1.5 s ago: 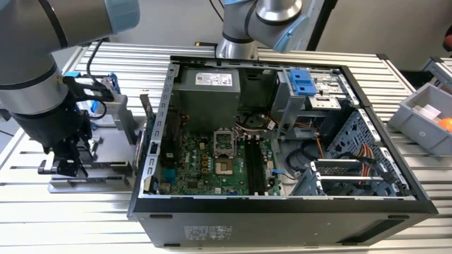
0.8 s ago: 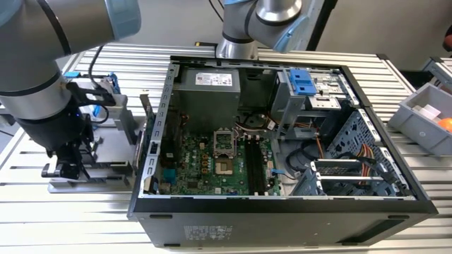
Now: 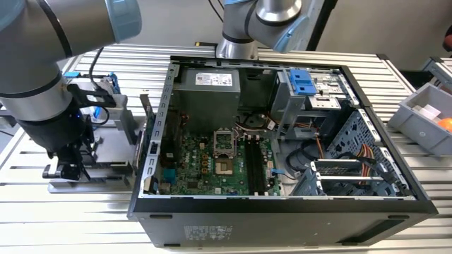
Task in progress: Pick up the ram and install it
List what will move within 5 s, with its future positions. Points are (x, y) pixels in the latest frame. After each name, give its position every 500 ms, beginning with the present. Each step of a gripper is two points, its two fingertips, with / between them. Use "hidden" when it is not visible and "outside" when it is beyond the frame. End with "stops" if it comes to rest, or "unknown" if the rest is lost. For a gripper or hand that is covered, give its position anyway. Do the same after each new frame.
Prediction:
gripper: (90, 150)/(76, 189) (90, 152)/(75, 191) (91, 154)/(76, 192) (91, 155)/(76, 193) (92, 156)/(77, 194) (93, 157)/(77, 195) (93, 158)/(78, 196) (94, 159)/(78, 197) (95, 159)/(79, 198) (95, 160)/(79, 198) (93, 165)/(81, 193)

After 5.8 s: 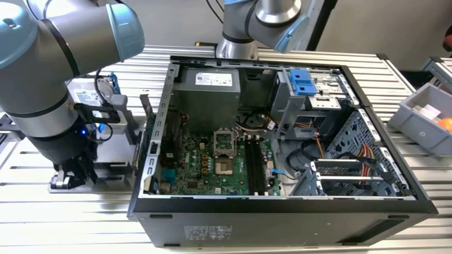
RAM stick: (90, 181) (90, 181) (90, 181) (90, 181) (90, 181) (89, 180) (88, 178) (87, 177) (86, 176) (85, 174) (84, 172)
gripper: (89, 181)/(89, 181) (89, 181)/(89, 181) (89, 181)/(89, 181) (89, 181)/(89, 181) (89, 181)/(89, 181) (88, 180)/(88, 180) (87, 178)/(87, 178) (86, 177)/(86, 177) (85, 175)/(85, 175) stops

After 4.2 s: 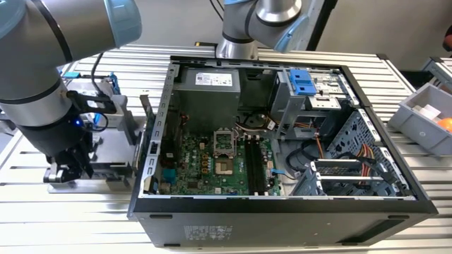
RAM stick: (86, 175) (85, 173) (84, 172) (83, 170) (81, 169) (80, 168) (78, 166) (77, 165) (76, 164) (74, 162) (73, 161)
gripper: (85, 175)/(85, 175) (84, 174)/(84, 174) (83, 173)/(83, 173) (82, 171)/(82, 171) (81, 170)/(81, 170) (80, 168)/(80, 168) (78, 166)/(78, 166) (77, 165)/(77, 165) (76, 163)/(76, 163) (74, 161)/(74, 161) (74, 160)/(74, 160)

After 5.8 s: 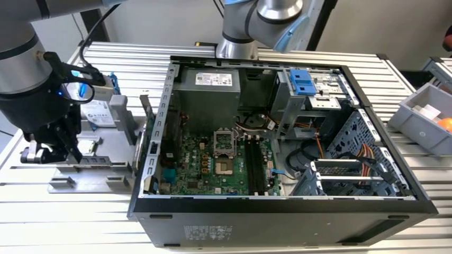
RAM stick: (73, 160) (73, 159) (73, 158) (73, 156) (73, 155) (72, 154) (72, 154) (72, 154) (72, 153) (71, 152) (69, 150)
gripper: (73, 159)/(73, 159) (74, 158)/(74, 158) (75, 156)/(75, 156) (75, 154)/(75, 154) (74, 154)/(74, 154) (74, 153)/(74, 153) (74, 153)/(74, 153) (73, 153)/(73, 153) (73, 152)/(73, 152) (72, 150)/(72, 150) (71, 148)/(71, 148)

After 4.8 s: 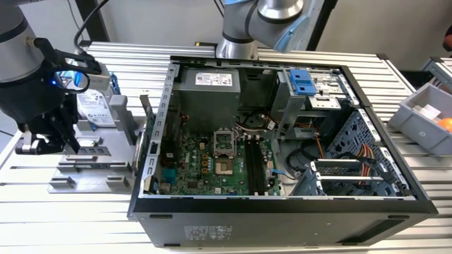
RAM stick: (70, 151) (68, 149) (67, 147) (66, 145) (65, 143) (64, 141) (64, 140) (62, 138) (61, 136) (60, 135) (58, 134)
gripper: (71, 149)/(71, 149) (70, 147)/(70, 147) (69, 146)/(69, 146) (67, 144)/(67, 144) (66, 142)/(66, 142) (65, 140)/(65, 140) (64, 138)/(64, 138) (62, 136)/(62, 136) (61, 134)/(61, 134) (60, 133)/(60, 133) (59, 131)/(59, 131)

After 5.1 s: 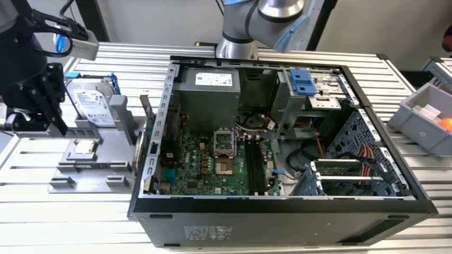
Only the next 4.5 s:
RAM stick: (58, 133) (56, 132) (55, 130) (54, 128) (53, 126) (51, 125) (50, 123) (49, 121) stops
gripper: (59, 131)/(59, 131) (58, 129)/(58, 129) (56, 128)/(56, 128) (55, 125)/(55, 125) (54, 124)/(54, 124) (52, 122)/(52, 122) (51, 120)/(51, 120) (50, 118)/(50, 118) stops

